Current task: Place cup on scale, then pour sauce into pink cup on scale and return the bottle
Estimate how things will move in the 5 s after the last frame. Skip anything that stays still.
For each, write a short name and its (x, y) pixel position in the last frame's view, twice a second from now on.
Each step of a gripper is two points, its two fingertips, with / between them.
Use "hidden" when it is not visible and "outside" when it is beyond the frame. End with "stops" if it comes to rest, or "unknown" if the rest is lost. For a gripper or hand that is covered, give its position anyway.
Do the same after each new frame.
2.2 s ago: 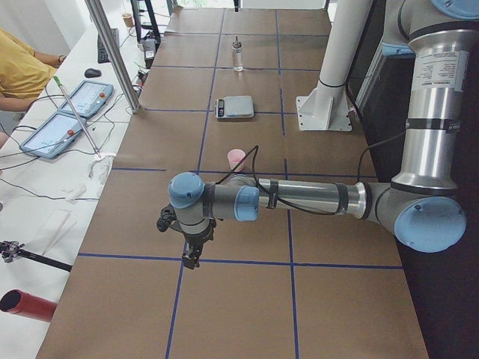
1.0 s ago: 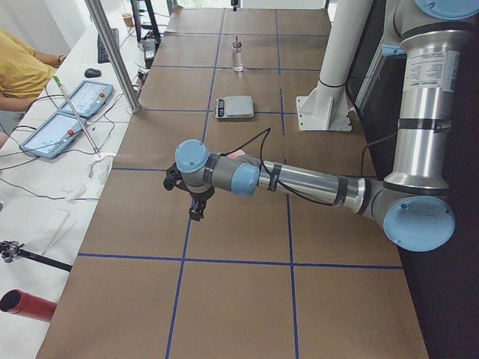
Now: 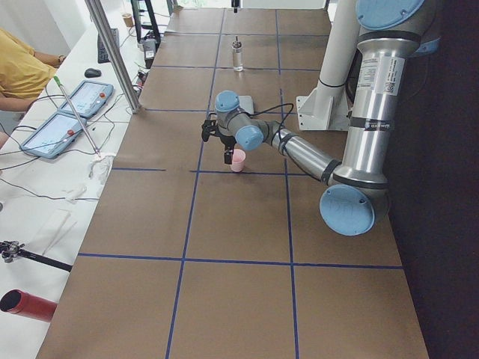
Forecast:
pink cup: (237, 160) (237, 160) (237, 160) (236, 158) (235, 150) (234, 125) (233, 110) (233, 104) (233, 97) stops
robot's left gripper: (230, 164)/(233, 147) (230, 168)/(233, 153) (233, 171)/(235, 157) (236, 170)/(237, 161) (235, 157)/(235, 157) (234, 125)/(234, 124) (234, 100)/(234, 99) (235, 100)/(235, 99) (235, 100)/(235, 96) (237, 97)/(236, 89) (230, 95)/(230, 85)
robot's right gripper: (238, 15)/(235, 10) (238, 15)/(236, 10) (238, 15)/(235, 10) (238, 15)/(235, 10) (238, 15)/(235, 10) (238, 15)/(235, 10) (238, 15)/(235, 10) (238, 15)/(235, 10) (238, 15)/(235, 10) (237, 16)/(235, 11) (244, 27)/(241, 23)

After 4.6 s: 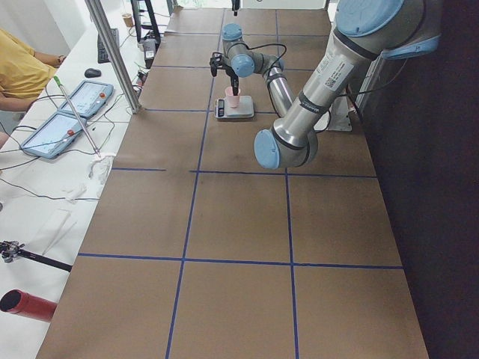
robot's left gripper: (236, 96)/(235, 87) (228, 95)/(228, 86) (222, 99)/(221, 89) (215, 103)/(215, 93) (208, 106)/(209, 96) (206, 109)/(207, 98) stops
robot's right gripper: (238, 17)/(236, 13) (246, 30)/(244, 27) (255, 50)/(253, 46) (257, 61)/(256, 55) (249, 59)/(249, 52) (242, 60)/(243, 52) (240, 60)/(240, 52) (239, 61)/(240, 53) (238, 63)/(239, 54) stops

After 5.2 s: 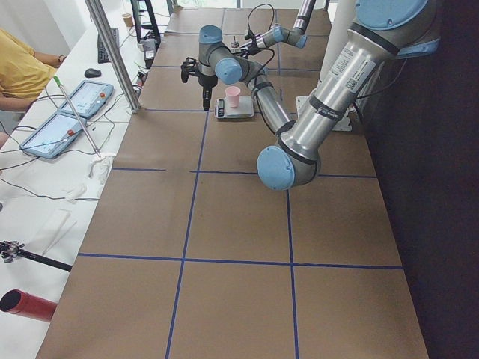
robot's left gripper: (206, 110)/(208, 100) (206, 109)/(208, 99) (205, 106)/(207, 95) (203, 107)/(205, 97) (203, 111)/(205, 100) (201, 121)/(205, 110) (199, 124)/(204, 113) (199, 125)/(205, 113) (199, 124)/(205, 112) (199, 122)/(205, 110) (200, 120)/(206, 108)
robot's right gripper: (235, 64)/(236, 56) (233, 62)/(234, 56) (230, 62)/(230, 55) (226, 68)/(226, 59) (222, 69)/(222, 58) (224, 68)/(223, 56) (225, 70)/(224, 59) (224, 75)/(223, 63) (223, 74)/(222, 62) (224, 72)/(222, 61) (225, 70)/(222, 60)

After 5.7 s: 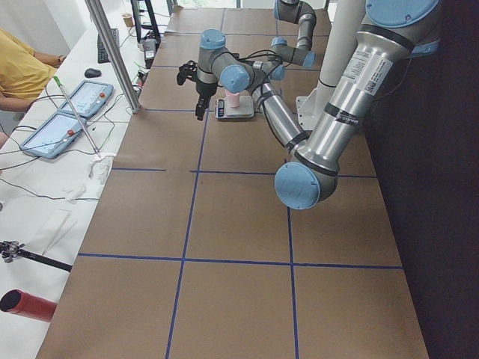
robot's right gripper: (225, 69)/(222, 60) (225, 69)/(222, 60) (226, 66)/(223, 56) (227, 64)/(225, 54) (229, 69)/(228, 57) (231, 74)/(230, 62) (230, 71)/(230, 62) (229, 61)/(231, 54) stops

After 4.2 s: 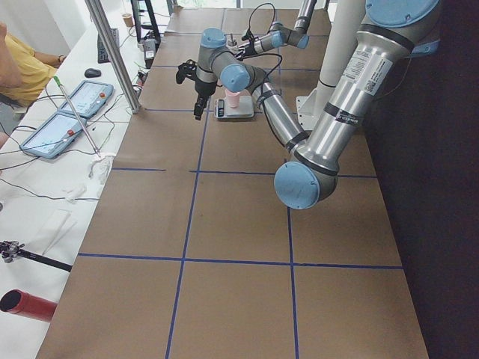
robot's left gripper: (198, 120)/(204, 108) (198, 120)/(204, 109) (197, 121)/(203, 110) (197, 121)/(202, 110) (197, 121)/(202, 109) (197, 121)/(203, 109) (197, 121)/(203, 109) (197, 121)/(203, 109) (197, 121)/(202, 110) (195, 124)/(201, 113) (186, 132)/(195, 121)
robot's right gripper: (230, 62)/(233, 56) (230, 63)/(233, 57) (231, 64)/(233, 58) (231, 64)/(234, 58) (231, 65)/(234, 59) (232, 66)/(235, 57) (234, 66)/(237, 57) (243, 65)/(245, 56) (251, 63)/(253, 53) (254, 60)/(255, 49) (249, 54)/(248, 42)

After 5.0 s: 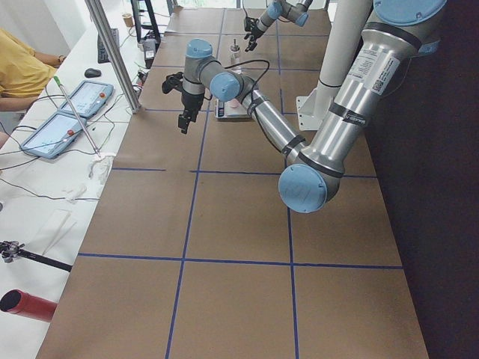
robot's left gripper: (186, 132)/(194, 121) (162, 160)/(174, 147) (160, 214)/(174, 194) (173, 240)/(185, 216) (203, 255)/(209, 228) (213, 258)/(218, 231) (212, 258)/(218, 232) (212, 256)/(218, 229) (217, 253)/(223, 227) stops
robot's right gripper: (248, 53)/(248, 42) (238, 43)/(235, 32) (224, 30)/(222, 21) (227, 20)/(224, 13) (233, 21)/(231, 14) (235, 22)/(233, 16) (237, 23)/(236, 16) (238, 21)/(236, 16) (238, 16)/(236, 10) stops

